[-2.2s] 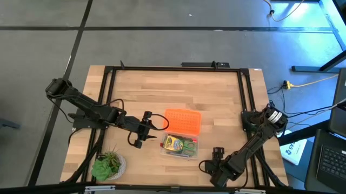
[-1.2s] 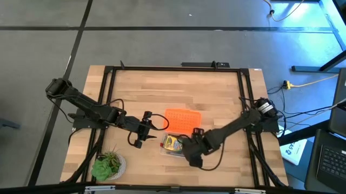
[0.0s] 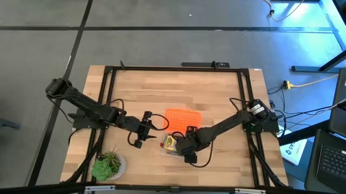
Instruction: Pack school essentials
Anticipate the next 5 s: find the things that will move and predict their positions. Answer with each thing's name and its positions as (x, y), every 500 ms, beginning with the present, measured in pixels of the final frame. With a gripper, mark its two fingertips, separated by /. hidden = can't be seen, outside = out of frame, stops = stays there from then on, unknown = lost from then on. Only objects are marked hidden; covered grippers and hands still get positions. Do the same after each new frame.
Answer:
robot's left gripper: (159, 131)/(157, 137) (159, 131)/(157, 137) (159, 131)/(157, 137) (159, 131)/(157, 137) (159, 131)/(157, 137) (159, 131)/(157, 137) (159, 131)/(157, 137) (158, 128)/(157, 134) (159, 136)/(158, 142) (162, 140)/(161, 146) (163, 137)/(161, 143)
robot's right gripper: (186, 152)/(187, 140) (187, 153)/(188, 139) (188, 155)/(189, 141) (188, 154)/(189, 140) (187, 153)/(189, 139) (188, 146)/(190, 131) (195, 136)/(200, 122) (201, 128)/(208, 116) stops

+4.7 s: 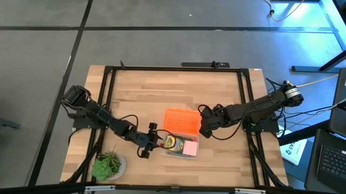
pink sticky note pad: (190, 148) (190, 148) (190, 148) (190, 148) (189, 148) (187, 149) (185, 150) (182, 151) (180, 154) (176, 155) (176, 157)
clear pencil box with orange lid: (181, 134) (181, 134) (181, 134) (181, 134) (180, 134) (179, 134) (177, 134) (176, 135) (174, 137) (172, 138) (172, 141)
yellow crayon box: (174, 143) (174, 143) (174, 143) (174, 143) (173, 143) (171, 144) (169, 144) (167, 144) (165, 146) (162, 147) (162, 147)
marker with red cap: (173, 148) (173, 148) (173, 148) (173, 148) (173, 148) (170, 148) (168, 148) (165, 149) (163, 151) (159, 151) (159, 152)
robot's left gripper: (163, 140)/(161, 146) (158, 136)/(157, 142) (157, 120)/(158, 126) (160, 116)/(160, 122) (163, 119)/(163, 124) (164, 119)/(164, 124) (164, 116)/(163, 122) (162, 115)/(161, 121) (162, 115)/(162, 121) (161, 111)/(161, 117) (162, 112)/(161, 117)
robot's right gripper: (202, 126)/(209, 116) (202, 126)/(209, 116) (204, 122)/(212, 112) (203, 120)/(211, 111) (199, 119)/(207, 110) (199, 120)/(206, 111) (198, 121)/(203, 110) (196, 122)/(199, 110) (196, 126)/(196, 113) (192, 126)/(191, 112) (192, 126)/(191, 113)

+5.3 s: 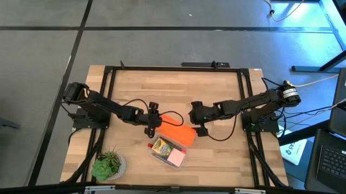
clear pencil box with orange lid: (172, 142) (171, 144) (169, 147) (167, 151) (167, 151) (168, 150) (172, 145) (176, 134) (176, 131) (175, 130) (175, 127)
robot's left gripper: (162, 115)/(161, 121) (160, 110)/(159, 115) (153, 106)/(153, 111) (152, 115)/(151, 121) (156, 139)/(153, 145) (158, 148)/(155, 153) (161, 143)/(159, 149) (166, 126)/(166, 131) (167, 124)/(166, 130) (163, 126)/(162, 132) (162, 129)/(161, 135)
robot's right gripper: (190, 128)/(188, 115) (188, 132)/(185, 118) (184, 140)/(180, 126) (181, 149)/(176, 135) (181, 153)/(176, 138) (181, 153)/(177, 137) (181, 152)/(177, 137) (185, 154)/(181, 140) (185, 154)/(183, 140) (187, 151)/(185, 137) (187, 146)/(187, 133)

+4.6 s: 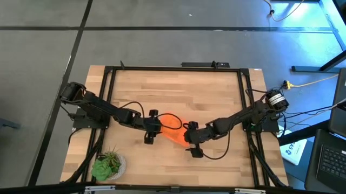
clear pencil box with orange lid: (175, 130) (175, 127) (175, 124) stops
robot's left gripper: (163, 127)/(162, 133) (162, 130)/(161, 136) (162, 131)/(161, 137) (161, 128)/(160, 134) (155, 125)/(154, 131) (146, 119)/(146, 119) (137, 112)/(137, 112) (130, 109)/(130, 109) stops
robot's right gripper: (187, 150)/(186, 136) (187, 146)/(186, 132) (186, 136)/(187, 123) (186, 136)/(186, 122) (184, 141)/(183, 127) (180, 137)/(180, 125) (185, 130)/(185, 126) (199, 124)/(199, 124) (211, 119)/(211, 119) (220, 114)/(220, 114) (222, 114)/(222, 114)

